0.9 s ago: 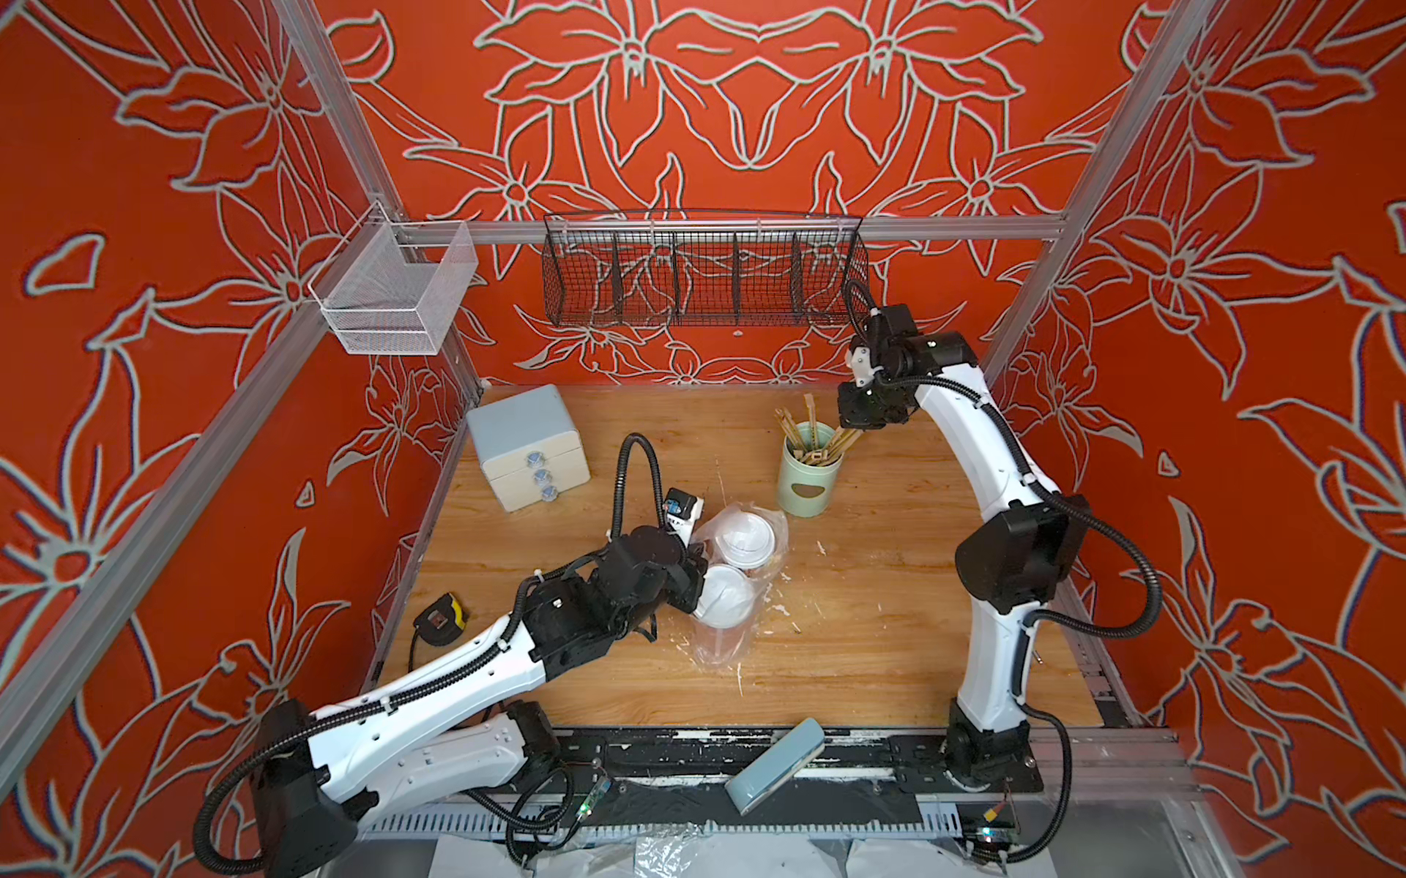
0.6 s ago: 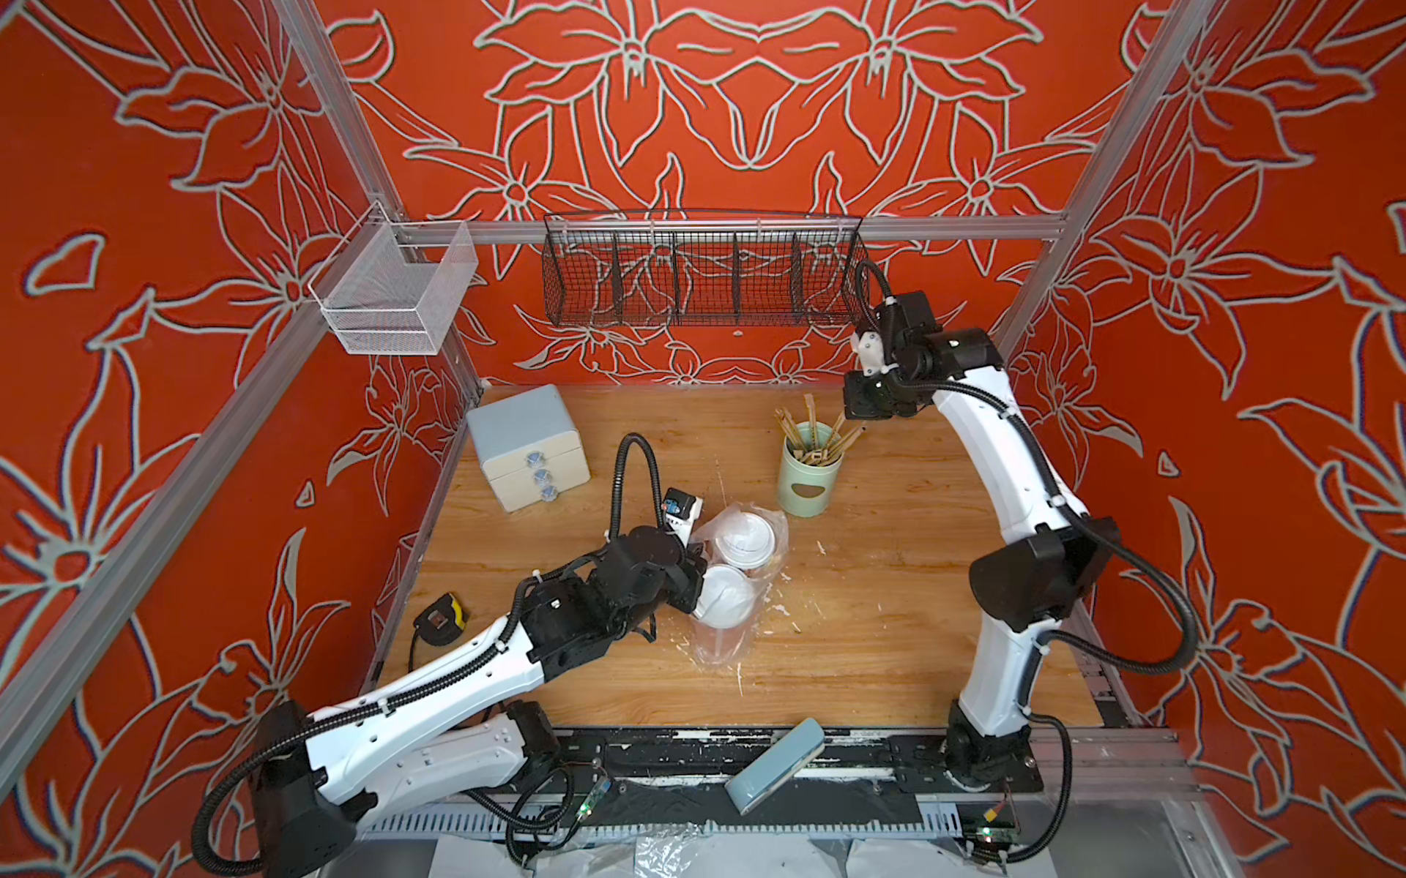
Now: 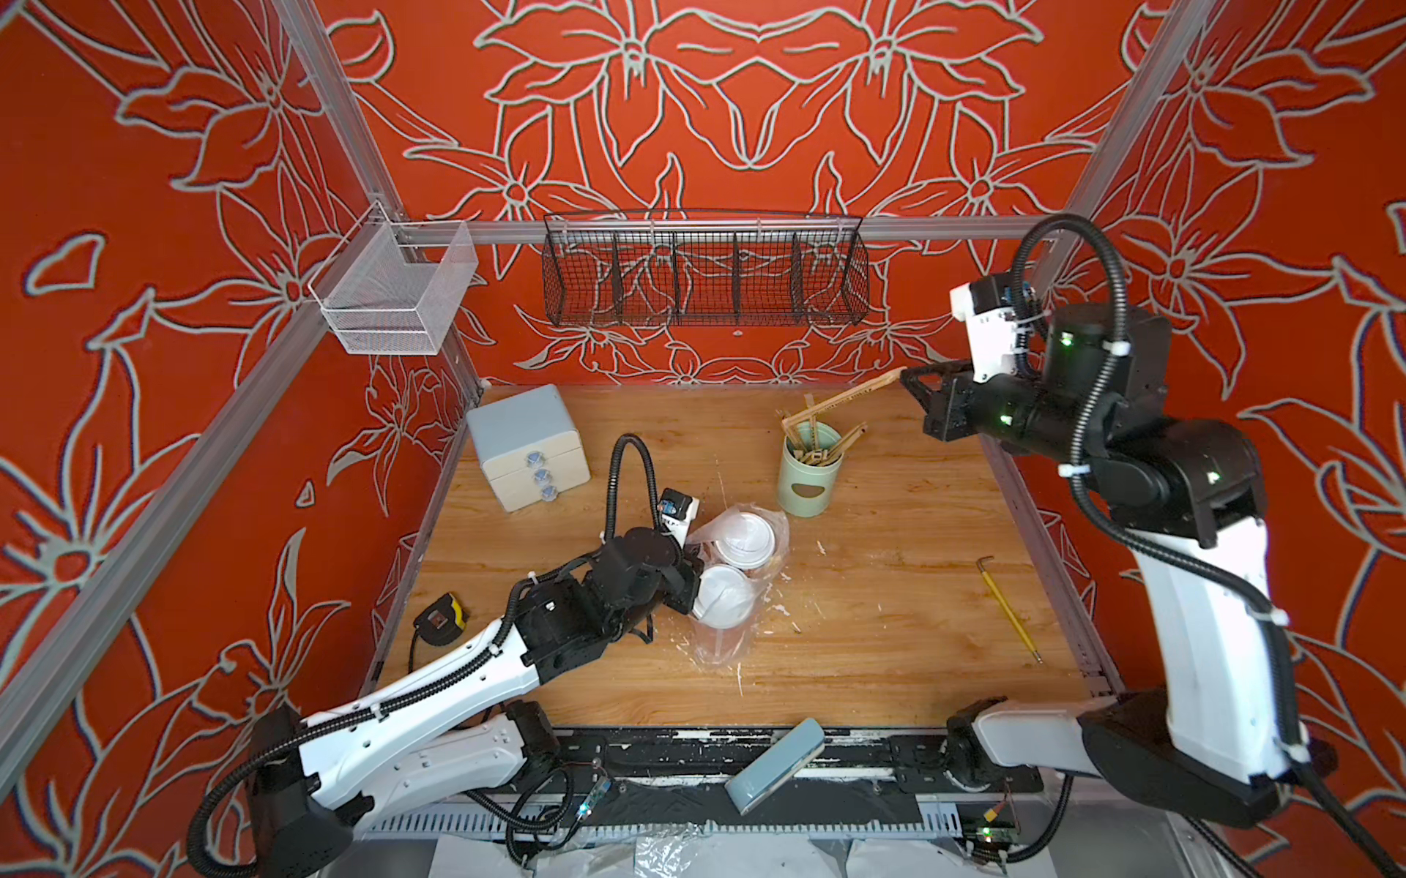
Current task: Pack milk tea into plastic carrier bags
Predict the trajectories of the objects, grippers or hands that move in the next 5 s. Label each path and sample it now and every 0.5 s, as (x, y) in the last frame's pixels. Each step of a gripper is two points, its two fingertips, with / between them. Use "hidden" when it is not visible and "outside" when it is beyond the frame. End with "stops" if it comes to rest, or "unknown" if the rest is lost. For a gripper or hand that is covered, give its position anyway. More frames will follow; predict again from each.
paper-wrapped straw: (844, 397) (822, 443) (784, 533) (746, 563) (723, 567) (713, 569) (707, 572) (701, 575) (691, 593) (688, 604) (688, 608)
right gripper: (903, 371)/(901, 378) (899, 415)/(896, 424) (848, 492)/(848, 500) (793, 518)/(793, 527) (754, 520)/(757, 528) (738, 520)/(740, 526) (726, 528)/(729, 534) (714, 536)/(718, 542) (695, 561)/(699, 567) (686, 576)/(691, 582) (683, 577)/(688, 584)

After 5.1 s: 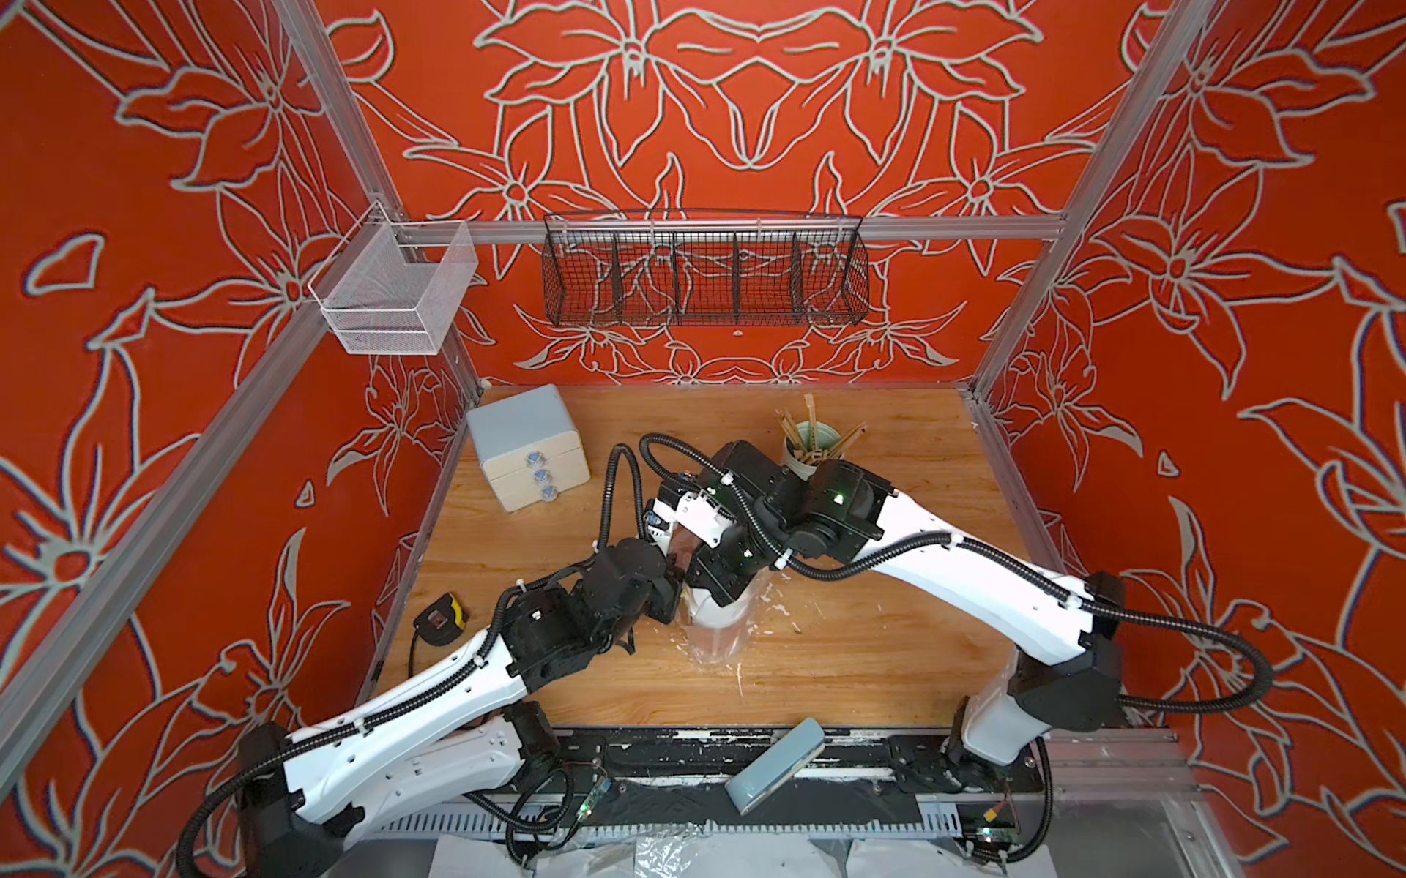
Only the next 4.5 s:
left gripper: (681, 566)/(677, 577) (675, 568)/(683, 577) (654, 550)/(689, 551) (610, 506)/(659, 502) (543, 490)/(583, 485) (552, 517)/(584, 516) (561, 521)/(590, 519) stops
right gripper: (683, 577)/(688, 584) (677, 577)/(690, 588) (695, 565)/(725, 588) (811, 490)/(840, 541) (891, 496)/(901, 548) (894, 524)/(893, 558) (885, 522)/(883, 554) stops

